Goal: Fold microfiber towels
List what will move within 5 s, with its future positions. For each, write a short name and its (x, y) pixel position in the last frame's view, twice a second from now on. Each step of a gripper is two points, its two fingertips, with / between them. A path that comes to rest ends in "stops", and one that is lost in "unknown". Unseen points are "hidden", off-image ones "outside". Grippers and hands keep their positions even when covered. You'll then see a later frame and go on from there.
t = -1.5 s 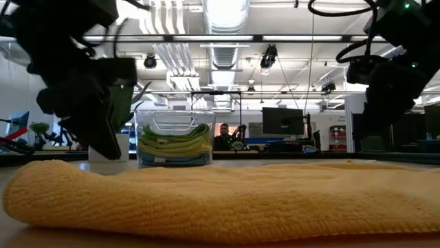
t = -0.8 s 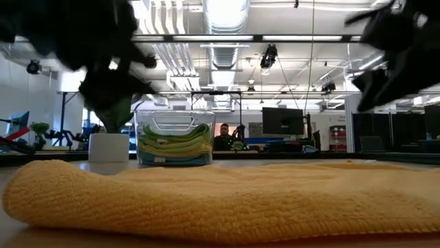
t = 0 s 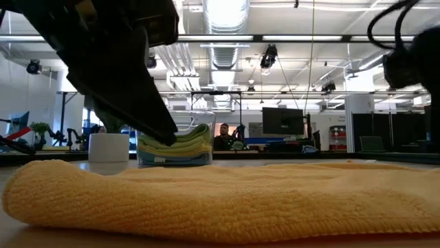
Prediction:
orange microfiber towel: (237, 196) (283, 188) (330, 180) (357, 174) (353, 172) (347, 170) (344, 178) (329, 156) (333, 178) stops
robot's left gripper: (172, 140)/(172, 132) (168, 183)/(167, 185) (238, 173)/(246, 176) (206, 120)/(212, 113) (197, 90)/(202, 79) (195, 90)/(199, 79) (195, 89)/(199, 78) (194, 89)/(199, 78) (197, 87)/(203, 76) (248, 109)/(260, 98) (207, 157)/(217, 163)
robot's right gripper: (439, 141)/outside (437, 176)/outside outside (433, 122)/(433, 122) (302, 153)/(302, 153) (277, 125)/(277, 125) (259, 158)/(259, 159) (243, 85)/(245, 99) (256, 144)/(257, 156) (359, 155)/(335, 149) (364, 170)/(329, 159)

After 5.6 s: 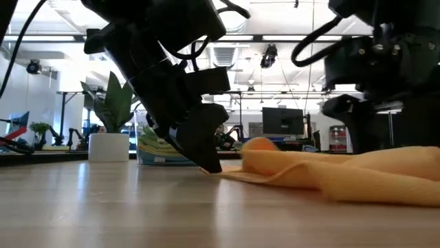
orange microfiber towel: (347, 174) (342, 173) (337, 172) (333, 172) (333, 172) (329, 173) (327, 174) (325, 173) (323, 173) (323, 176) (320, 176)
robot's left gripper: (200, 178)/(209, 187) (203, 168)/(211, 176) (202, 172)/(210, 182) (209, 153)/(218, 158) (291, 124)/(309, 113) (347, 173)/(375, 172) (378, 128)/(414, 85) (324, 153)/(336, 157) (318, 195)/(318, 195) (274, 104)/(274, 104) (249, 168)/(249, 168)
robot's right gripper: (408, 183)/(362, 176) (342, 143)/(315, 139) (382, 173)/(347, 167) (366, 129)/(333, 132) (415, 131)/(386, 132) (361, 159)/(360, 159) (366, 186)/(365, 186) (362, 183)/(362, 183) (349, 181)/(349, 181) stops

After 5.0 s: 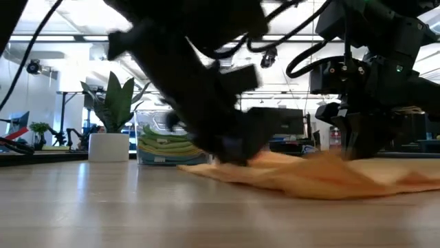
orange microfiber towel: (320, 176) (322, 174) (329, 174) (337, 176) (351, 185) (351, 185) (351, 185) (353, 164) (356, 143) (345, 145) (320, 157)
robot's left gripper: (249, 168)/(249, 168) (184, 151)/(184, 151) (212, 151)/(212, 151) (198, 165)/(198, 165) (277, 26)/(277, 26) (382, 66)/outside (348, 167)/(355, 218) outside outside (413, 19)/(413, 19) (259, 118)/(259, 118)
robot's right gripper: (353, 182)/(353, 182) (353, 177)/(353, 177) (345, 136)/(345, 136) outside outside outside outside outside outside outside (327, 114)/(327, 114)

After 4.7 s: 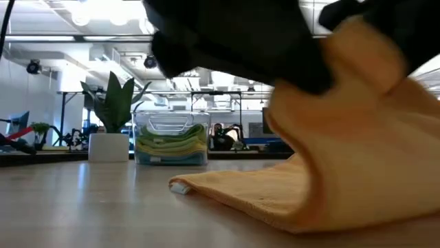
orange microfiber towel: (337, 152) (308, 161) (301, 167) (300, 171) (299, 174) (299, 175) (298, 177) (295, 177) stops
robot's left gripper: (334, 83)/(334, 83) (239, 133)/(239, 133) (221, 149)/(221, 149) (213, 142)/(221, 144) (200, 78)/(207, 74) (200, 171)/(208, 176) (194, 170)/(202, 175) (191, 174)/(198, 179) (206, 127)/(217, 122) (222, 123)/(246, 106) (237, 168)/(259, 165)
robot's right gripper: (376, 97)/(376, 97) (312, 124)/(312, 124) (296, 144)/(296, 144) (293, 135)/(282, 128) (384, 120)/(356, 117) (384, 182)/(363, 175) (388, 125)/(362, 125) (366, 138)/(366, 138) (362, 144)/(362, 144) (357, 108)/(357, 108) (363, 115)/(363, 115)

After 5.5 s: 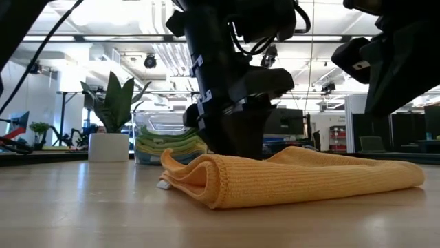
orange microfiber towel: (293, 177) (298, 172) (302, 152) (239, 140) (204, 122) (185, 118) (176, 123) (171, 127) stops
robot's left gripper: (228, 195)/(246, 199) (247, 192)/(250, 193) (286, 134)/(286, 134) (222, 127)/(222, 127) (184, 101)/(184, 101) (160, 129)/(160, 129) (161, 124)/(167, 126) (169, 111)/(179, 113) (159, 139)/(162, 140) (168, 103)/(170, 103) (186, 21)/(185, 19)
robot's right gripper: (371, 116)/(371, 116) (371, 117)/(370, 117) (397, 68)/(397, 68) (377, 24)/(377, 24) (367, 21)/(367, 21) (368, 30)/(368, 30) (368, 35)/(368, 35) (361, 43)/(359, 43) (358, 45)/(356, 45) (336, 49)/(335, 48) (258, 37)/(257, 38)

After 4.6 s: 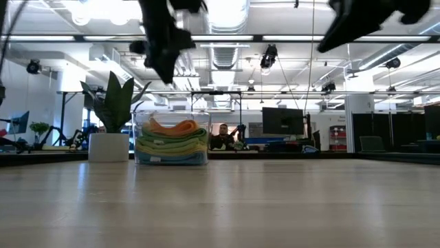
robot's left gripper: (169, 87)/(170, 88) (171, 24)/(170, 22) (113, 26)/(113, 26) (110, 52)/(110, 52) (105, 54)/(105, 54) (109, 74)/(108, 74) stops
robot's right gripper: (325, 52)/(323, 52) (254, 42)/(254, 43) (308, 23)/(307, 24) (346, 41)/(344, 43) (357, 50)/(354, 52) (354, 69)/(351, 71) stops

